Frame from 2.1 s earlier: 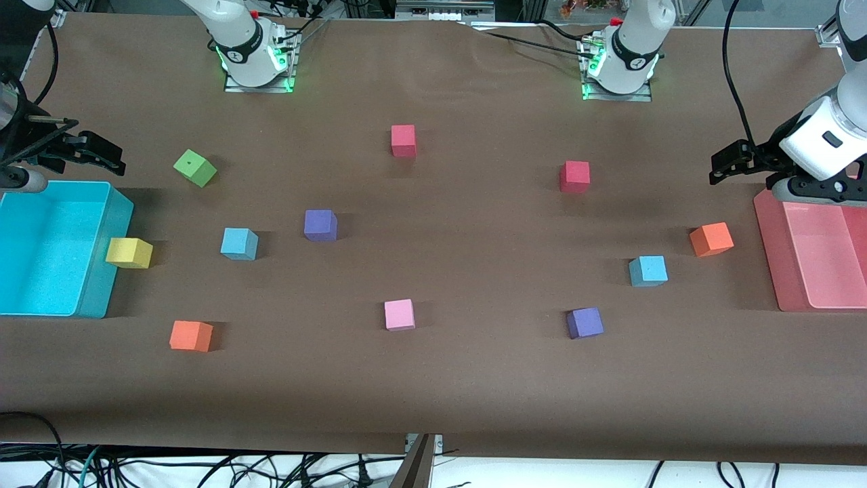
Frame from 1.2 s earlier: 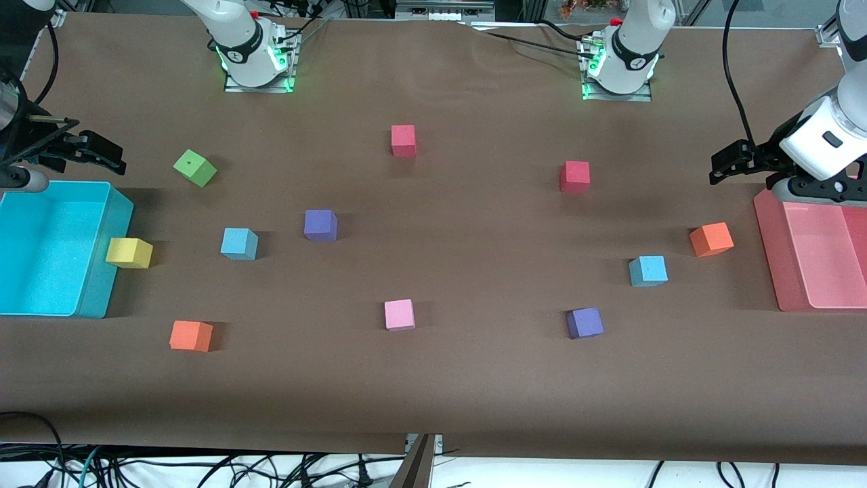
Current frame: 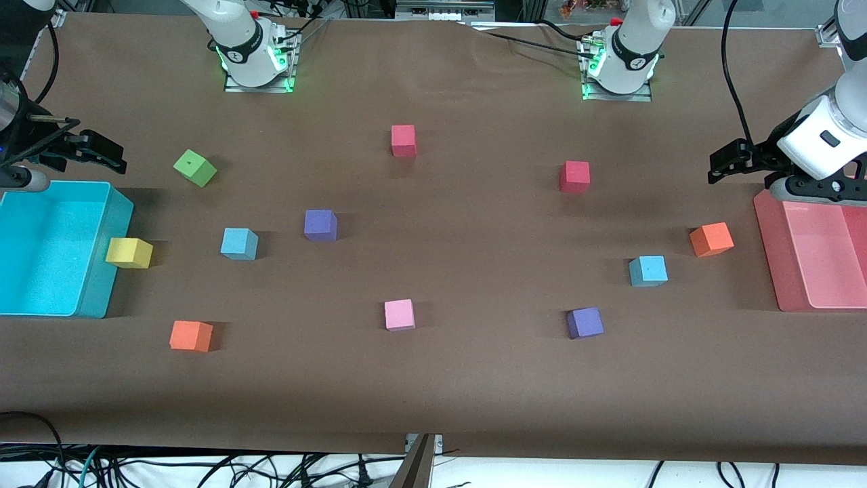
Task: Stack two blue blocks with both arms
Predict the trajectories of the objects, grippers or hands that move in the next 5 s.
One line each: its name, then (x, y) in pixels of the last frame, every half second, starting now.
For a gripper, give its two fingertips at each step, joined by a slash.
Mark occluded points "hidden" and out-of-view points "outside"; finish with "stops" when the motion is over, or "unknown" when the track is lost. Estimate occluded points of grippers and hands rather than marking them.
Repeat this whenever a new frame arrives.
light blue block: (240, 244) (240, 244) (240, 244) (240, 244) (240, 244) (240, 244) (240, 244) (240, 244) (240, 244) (246, 243) (272, 239)
robot's right gripper: (68, 167)/(122, 169) (68, 166)/(123, 168) (68, 166)/(123, 168) (70, 166)/(124, 169) (96, 185)/(149, 184) (171, 245)/(213, 243) (202, 262)/(239, 261) (209, 257)/(244, 260) (216, 247)/(250, 252) (221, 241)/(250, 245) (226, 242)/(246, 245)

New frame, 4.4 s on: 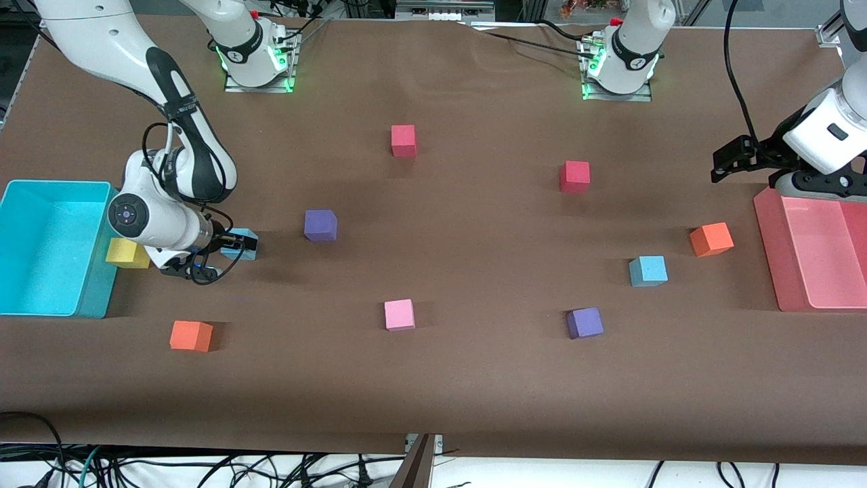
light blue block: (240, 244) (266, 240) (292, 235) (322, 231) (383, 224) (443, 216) (459, 214) (457, 213) stops
robot's right gripper: (219, 242)/(251, 246) (226, 242)/(246, 244) (235, 244)/(257, 245) (311, 222)/(332, 220) (397, 213)/(417, 212) (430, 211)/(448, 210) (442, 208)/(460, 207) (438, 211)/(469, 210) (438, 212)/(473, 211) (427, 212)/(464, 209) (397, 222)/(432, 203)

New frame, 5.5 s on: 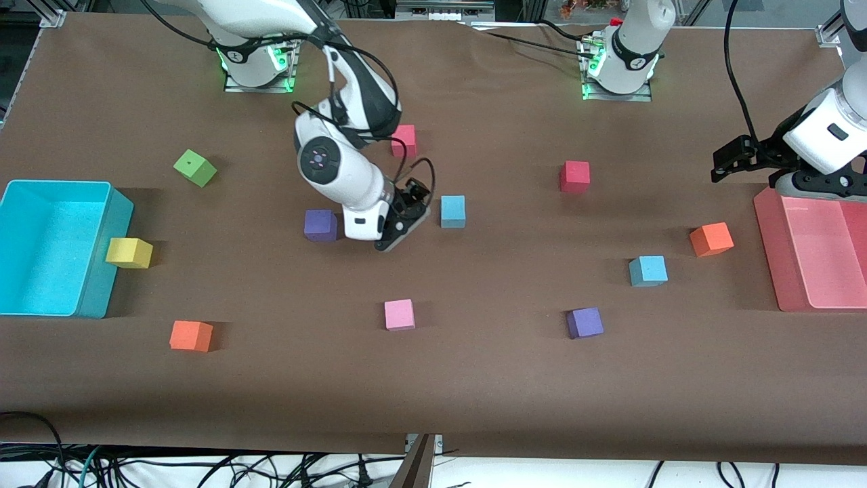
robot's left gripper: (715, 177)/(768, 181) (715, 176)/(769, 181) (715, 177)/(768, 181) (715, 178)/(768, 182) (715, 179)/(768, 183) (715, 179)/(768, 183) (715, 179)/(768, 183) (715, 179)/(768, 183) (716, 179)/(769, 183) (701, 188)/(752, 193) (693, 217)/(741, 219)
robot's right gripper: (394, 231)/(422, 206) (384, 225)/(400, 190) (405, 234)/(416, 200) (418, 230)/(428, 197) stops

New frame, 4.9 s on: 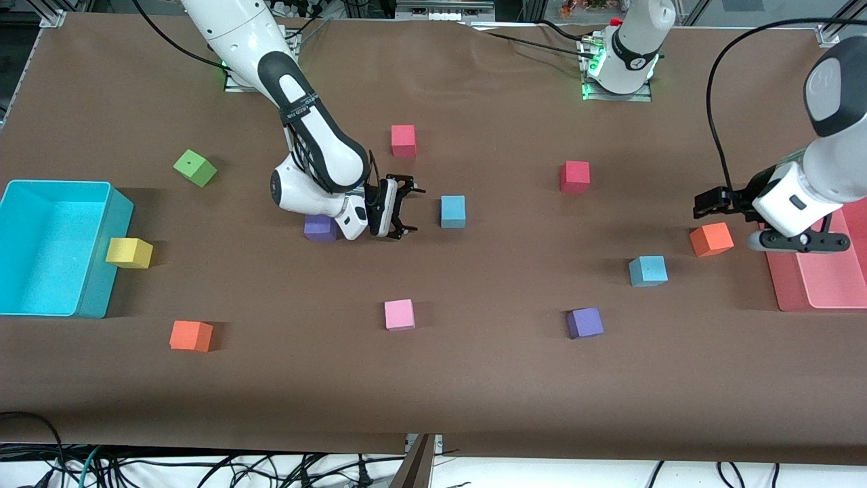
light blue block: (648, 271) (648, 271) (648, 271) (648, 272) (648, 272) (637, 266) (567, 229) (500, 207) (459, 203) stops
robot's left gripper: (697, 212)/(745, 215) (661, 249)/(702, 249) (643, 262)/(681, 260) (636, 271)/(672, 269) (640, 271)/(662, 270) (642, 266)/(663, 266) (585, 226)/(608, 229) (485, 201)/(507, 201) (452, 198)/(473, 195) (446, 202)/(466, 198) (441, 201)/(461, 197)

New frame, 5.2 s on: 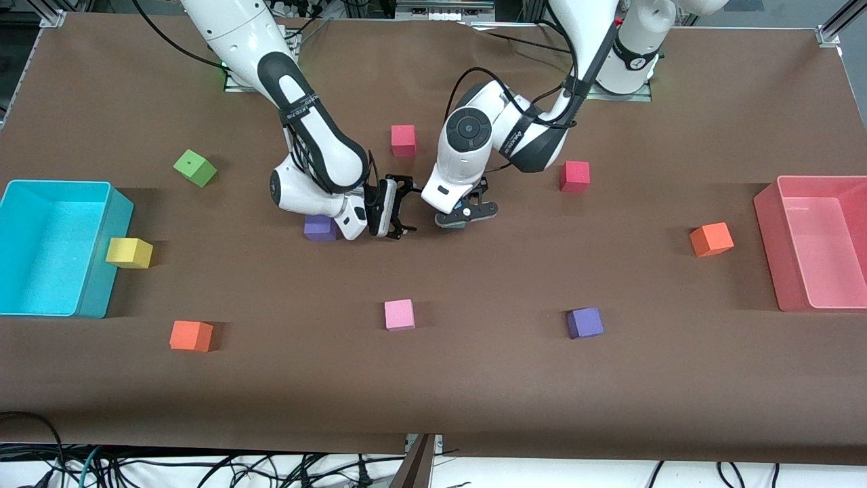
robot's left gripper: (442, 202)/(462, 198) (445, 204)/(465, 200) (445, 205)/(465, 202) (436, 205)/(472, 200) (449, 207)/(488, 199) (545, 211)/(588, 205) (681, 185)/(730, 188) (703, 170)/(754, 173) (697, 164)/(748, 167) stops

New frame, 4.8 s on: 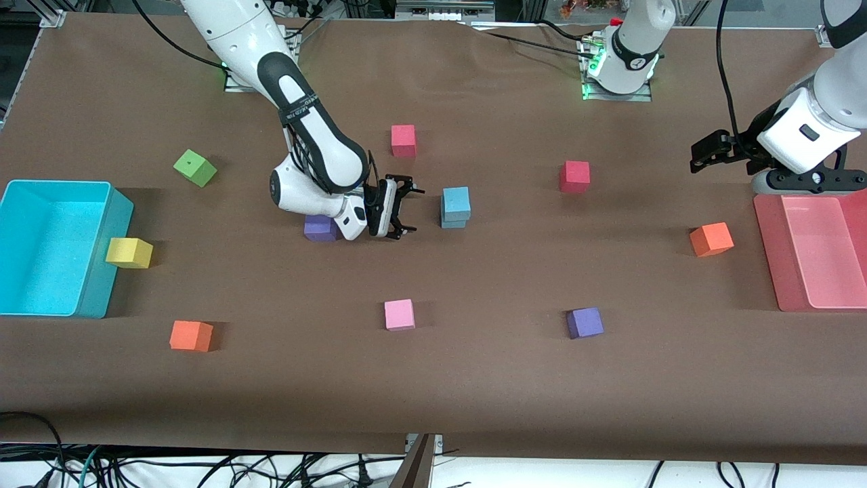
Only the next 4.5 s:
robot's right gripper: (414, 227)/(422, 193) (402, 232)/(408, 197) (311, 217)/(312, 178) (214, 216)/(230, 176) (133, 188)/(171, 158) (115, 178)/(163, 160) (76, 166)/(130, 160) (77, 161)/(126, 165) (62, 153)/(114, 156) (56, 162)/(111, 165)

